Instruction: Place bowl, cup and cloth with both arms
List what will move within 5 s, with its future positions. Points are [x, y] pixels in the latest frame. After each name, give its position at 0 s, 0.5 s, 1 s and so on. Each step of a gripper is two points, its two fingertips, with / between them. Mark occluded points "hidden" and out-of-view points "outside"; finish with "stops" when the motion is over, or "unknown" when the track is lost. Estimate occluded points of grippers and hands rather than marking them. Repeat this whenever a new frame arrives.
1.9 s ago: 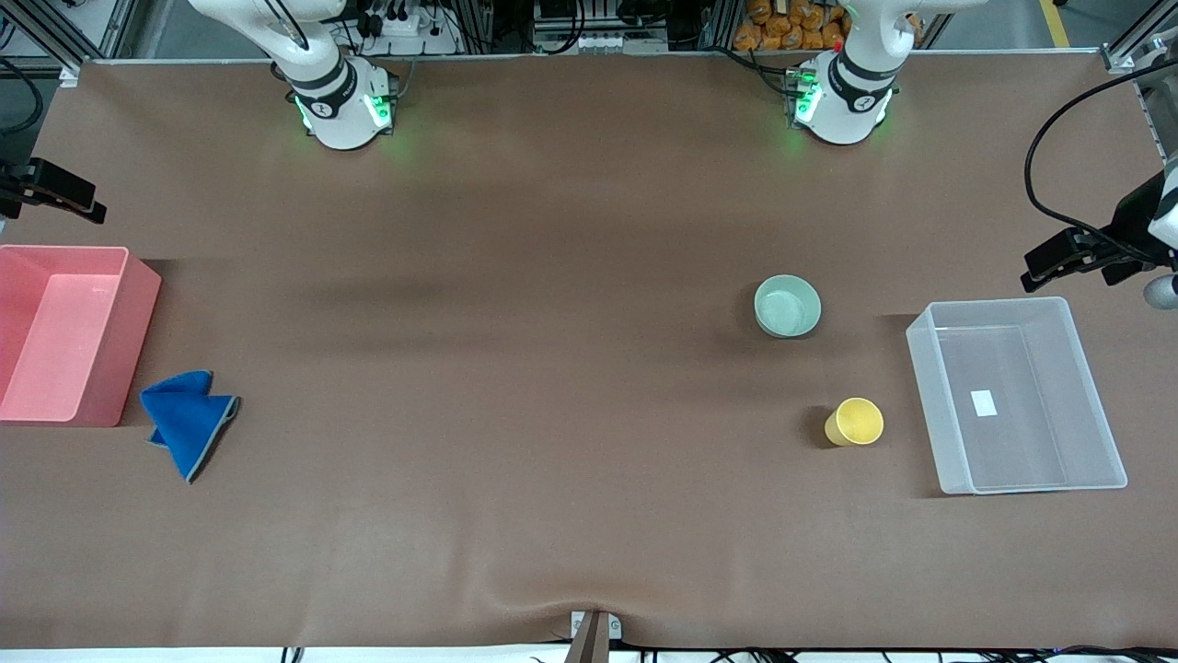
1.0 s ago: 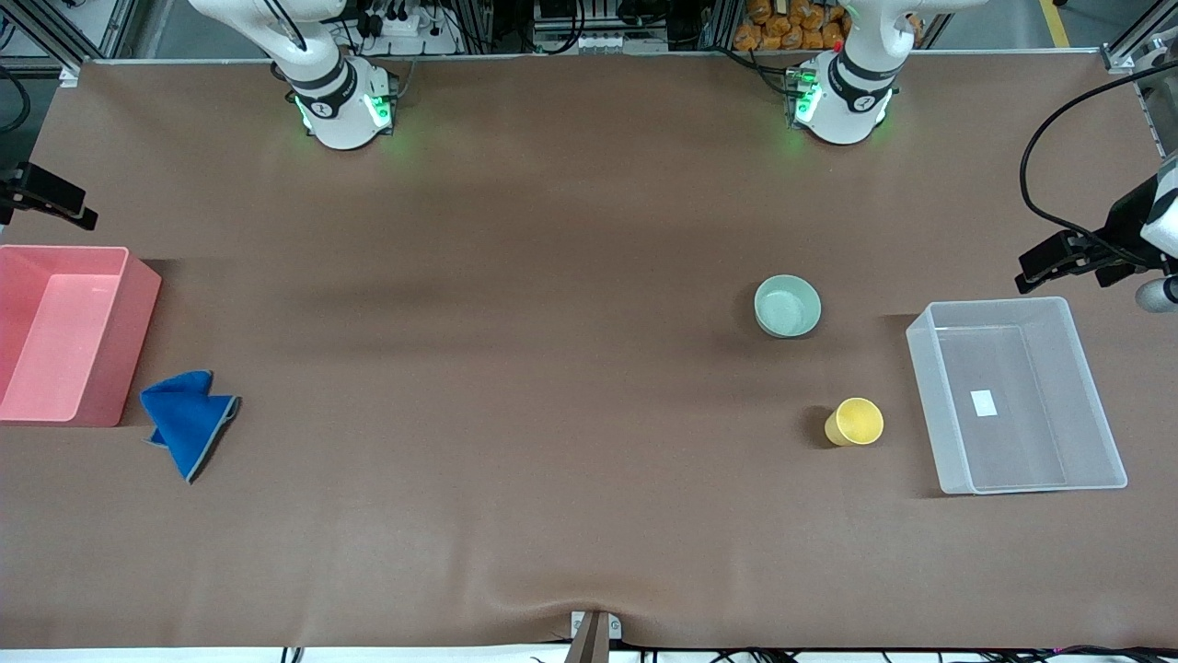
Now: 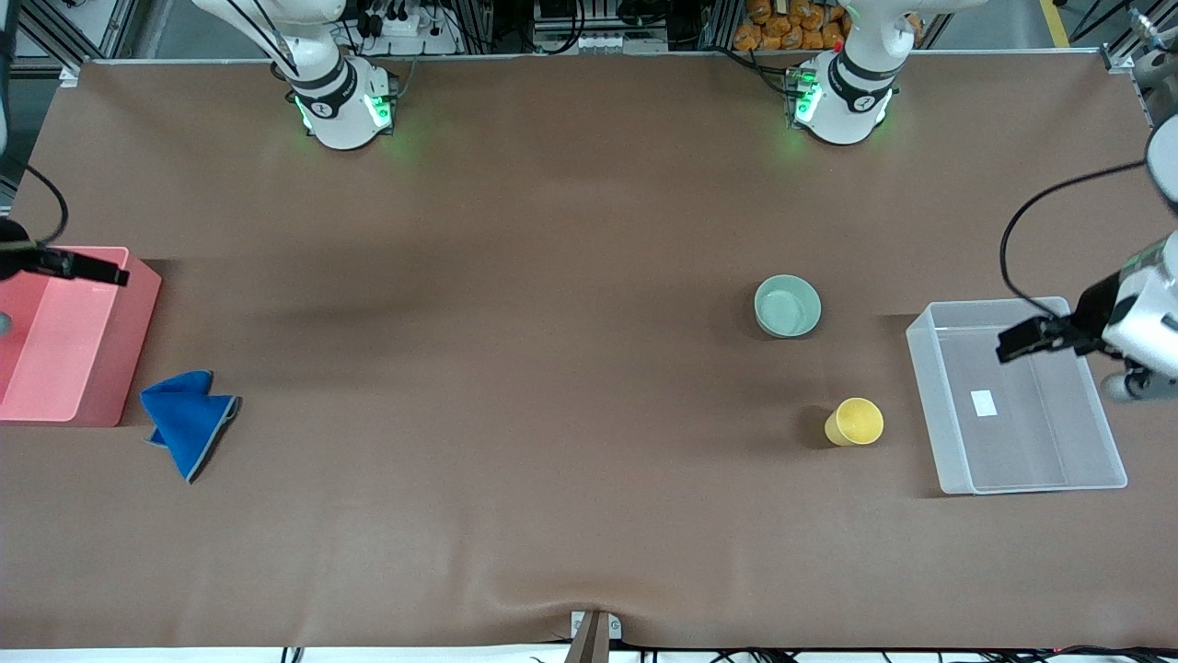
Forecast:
blue cloth: [190, 422] [190, 422] [190, 422] [190, 422] [190, 422] [188, 422] [179, 423] [146, 417] [61, 350] [11, 272] [33, 295]
yellow cup: [854, 422] [854, 422] [854, 422] [854, 422] [854, 422] [855, 424] [868, 429] [923, 427] [1018, 418] [1007, 425] [995, 437]
robot's left gripper: [1003, 355]/[1072, 347] [956, 416]/[1018, 410] [901, 425]/[955, 419] [875, 431]/[926, 426] [863, 434]/[902, 428] [864, 425]/[887, 421] [883, 429]/[885, 429] [952, 421]/[953, 421] [1044, 416]/[1046, 415] [1032, 422]/[1033, 422] [1016, 436]/[1017, 436]
robot's right gripper: [60, 266]/[122, 276] [69, 312]/[124, 325] [77, 363]/[126, 372] [92, 392]/[141, 400] [116, 416]/[164, 423] [138, 419]/[169, 425] [152, 425]/[153, 425] [121, 419]/[123, 419] [28, 341]/[30, 341] outside outside

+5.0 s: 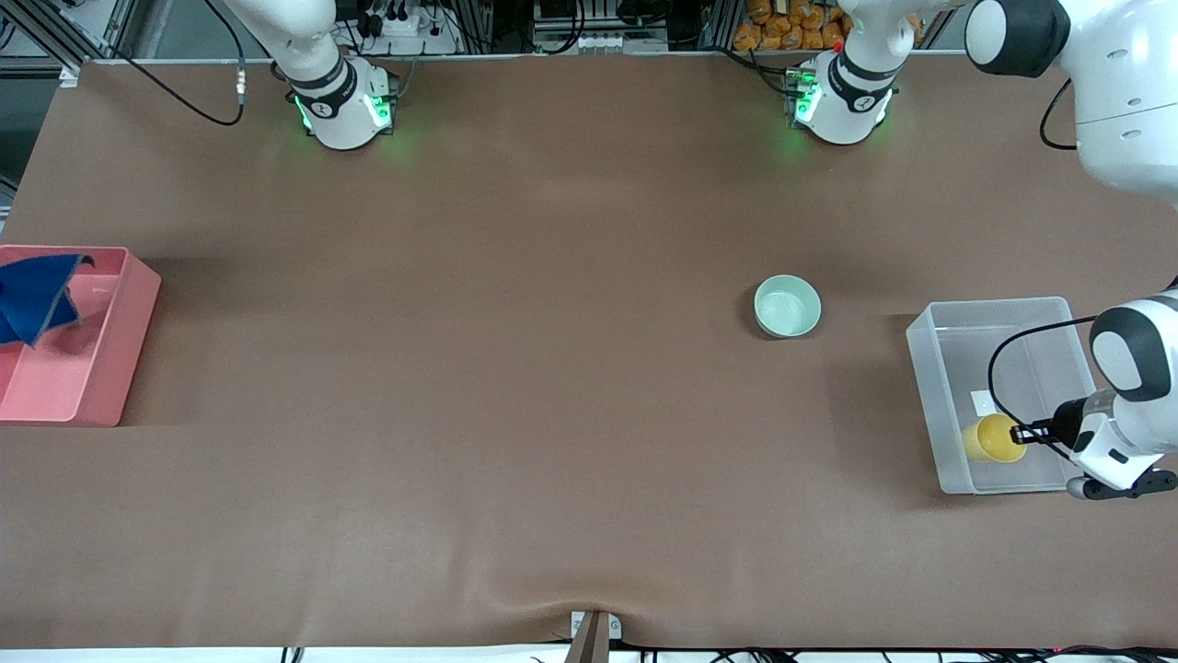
blue cloth: [35, 296] [65, 304] stops
mint green bowl: [788, 306] [788, 306] [788, 306] [788, 306] [788, 306] [788, 306] [788, 306] [788, 306] [788, 306] [788, 309] [805, 323]
robot's left gripper: [1015, 436]/[1016, 436] [1005, 438]/[1012, 438] [1010, 444]/[1039, 442] [1036, 428]/[1072, 426] [999, 398]/[1036, 397] [909, 351]/[946, 351] [839, 330]/[881, 328] [803, 315]/[842, 312] [800, 311]/[831, 308] [797, 318]/[819, 315] [819, 320]/[821, 320]
robot's right gripper: outside [12, 282]/[22, 281] outside/[9, 291] [3, 298]/[61, 297] [47, 260]/[114, 263] [76, 205]/[149, 205] [72, 197]/[146, 198] [59, 212]/[134, 213] stops

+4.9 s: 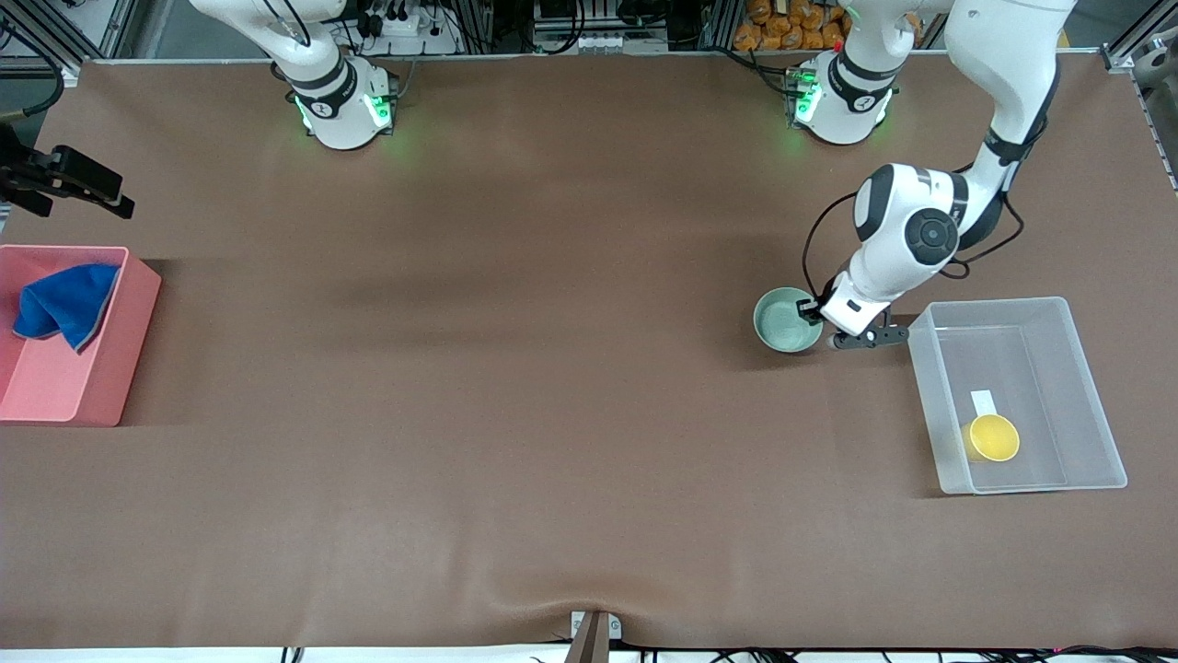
mint green bowl: [788, 320] [865, 332] [960, 334] [1001, 344] [1006, 357] [997, 360] stops
robot's left gripper: [812, 320]/[814, 320] [876, 330]/[878, 330] [993, 335]/[994, 335] [1032, 341]/[1034, 341] [1034, 354]/[1036, 353] [1009, 361]/[1011, 361] [1012, 362]/[1036, 360] [1043, 360]/[1096, 358] [1080, 365]/[1141, 365] [1043, 364]/[1110, 363] [989, 331]/[1062, 324]

